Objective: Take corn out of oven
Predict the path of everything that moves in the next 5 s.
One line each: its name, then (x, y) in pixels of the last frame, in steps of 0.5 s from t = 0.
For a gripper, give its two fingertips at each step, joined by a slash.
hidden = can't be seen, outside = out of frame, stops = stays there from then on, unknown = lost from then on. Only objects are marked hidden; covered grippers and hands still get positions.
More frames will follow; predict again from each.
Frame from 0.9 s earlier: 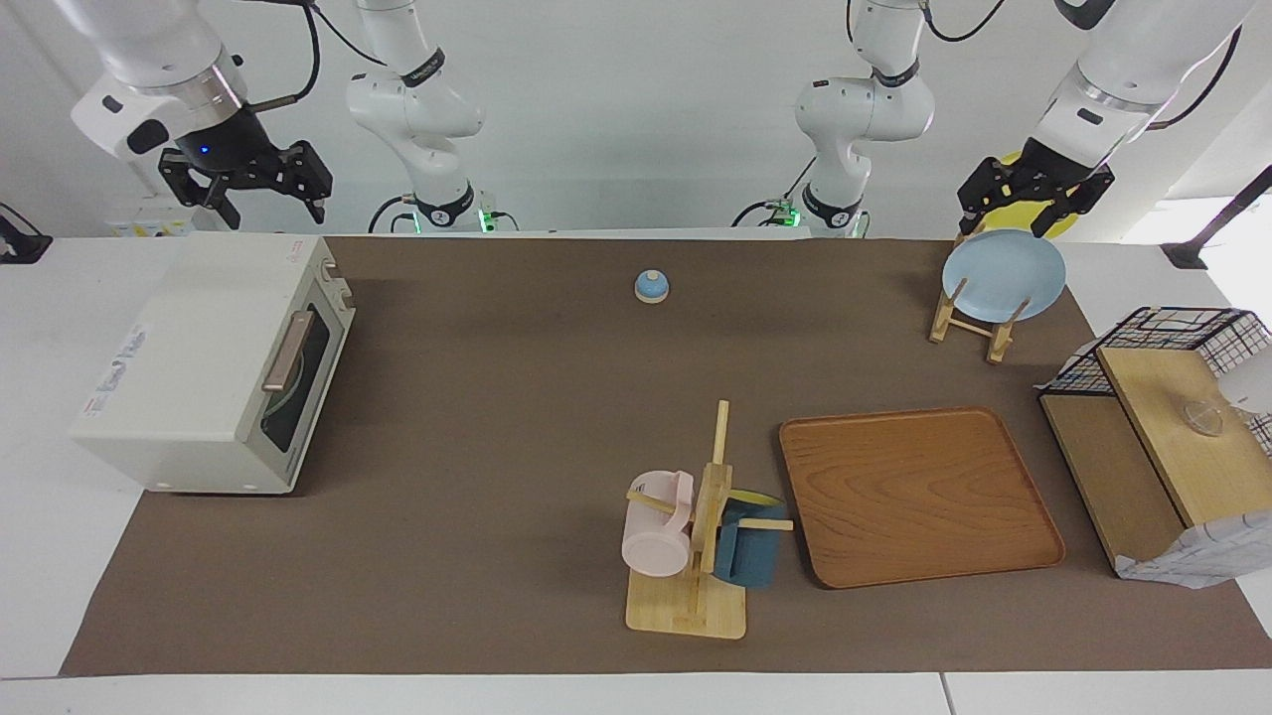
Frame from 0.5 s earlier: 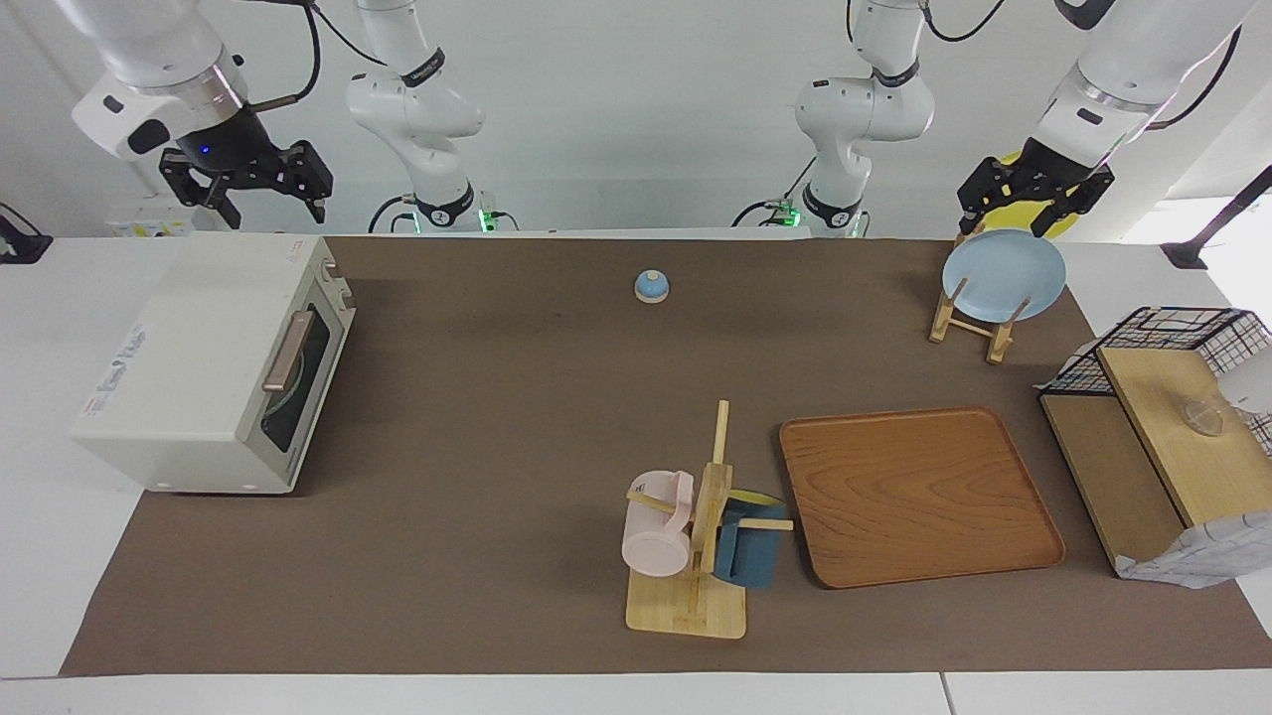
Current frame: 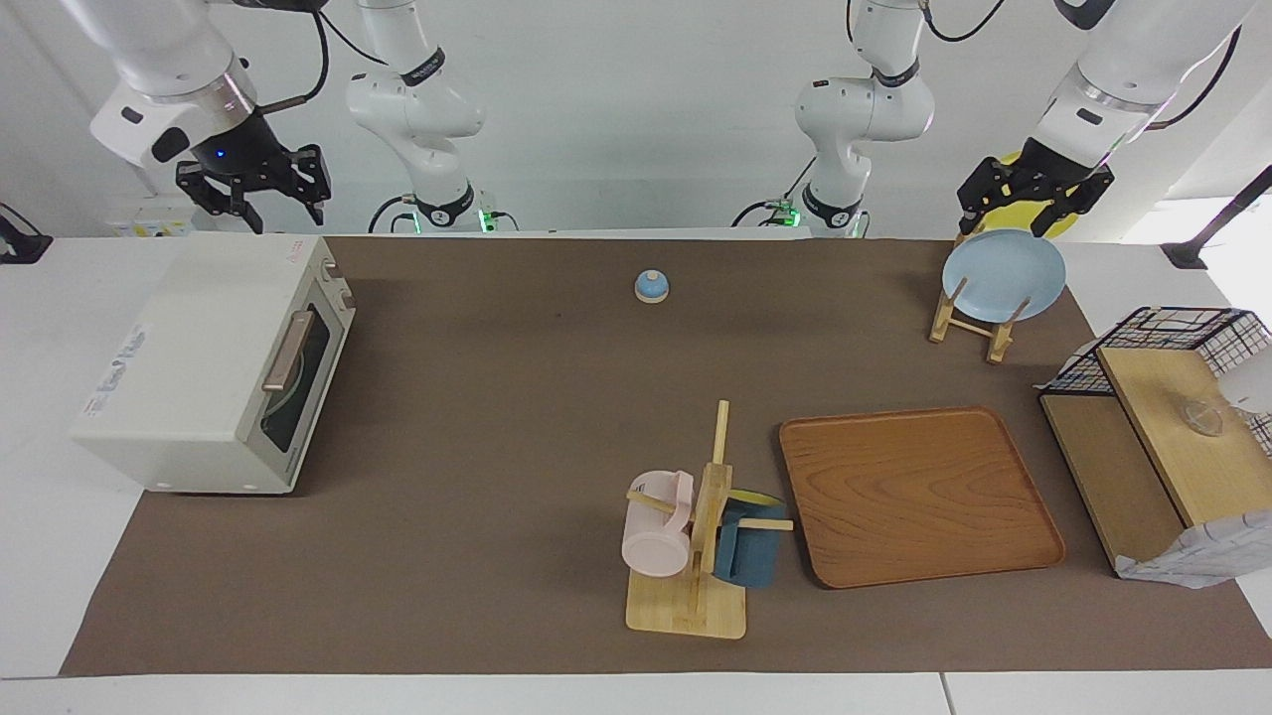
toaster oven door: (298, 377) (298, 377) (298, 377) (298, 377) (297, 382) (344, 395) (368, 407) stops
pale green plate: hidden hidden hidden hidden hidden (280, 375) (300, 381) (300, 381) (300, 381) (300, 383) (308, 403)
yellow corn cob: hidden hidden hidden hidden hidden (270, 375) (292, 381) (292, 381) (292, 381) (292, 383) (304, 403)
robot's right gripper: (257, 227)/(317, 219) (291, 290)/(292, 290) (304, 324)/(305, 324) (292, 336)/(293, 336) (295, 344)/(296, 343) (392, 402)/(392, 402) (420, 441)/(421, 441) (411, 416)/(446, 409) (337, 388)/(374, 385) (341, 393)/(372, 391) (360, 386)/(362, 385)

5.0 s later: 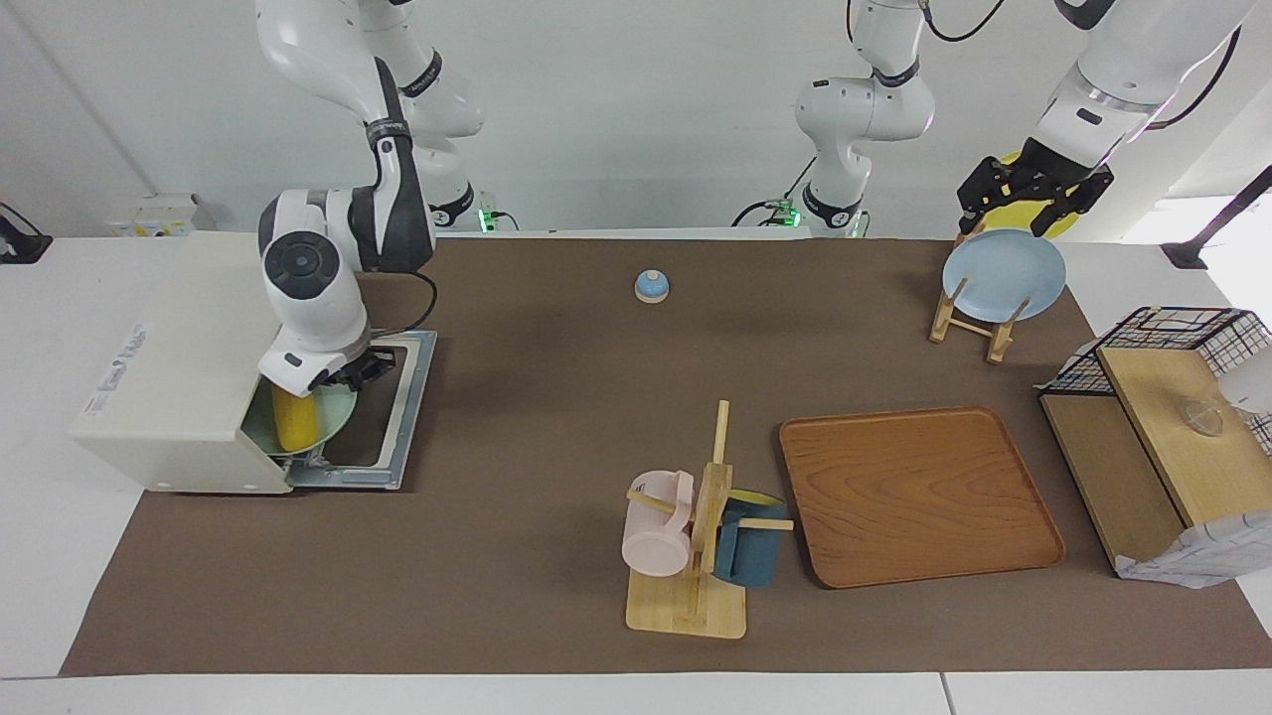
toaster oven door: (368, 407) (368, 407) (368, 407) (368, 407) (368, 407) (368, 407) (368, 407) (352, 399) (317, 384) (298, 377) (298, 377)
pale green plate: (298, 403) (424, 398) (590, 389) (664, 391) (664, 395) (664, 395) (664, 395) (665, 400) (671, 413) stops
yellow corn cob: (294, 403) (420, 398) (586, 388) (665, 389) (665, 394) (662, 395) (663, 395) (671, 399) (762, 428) (862, 464) (884, 477)
robot's left gripper: (969, 228)/(1035, 230) (969, 228)/(1035, 230) (969, 228)/(1035, 230) (969, 228)/(1035, 229) (927, 239)/(990, 237) (720, 333)/(774, 328) (644, 397)/(694, 391) (631, 399)/(659, 394) (736, 432)/(766, 423) (860, 478)/(892, 473) (910, 431)/(969, 419)
robot's right gripper: (356, 386)/(358, 386) (483, 369)/(484, 369) (688, 358)/(689, 358) (708, 388)/(721, 389) (520, 387)/(568, 387) (444, 407)/(446, 407) (424, 412)/(426, 412) (410, 397)/(411, 397) (313, 352)/(315, 351) (269, 305)/(312, 297) (219, 216)/(302, 207)

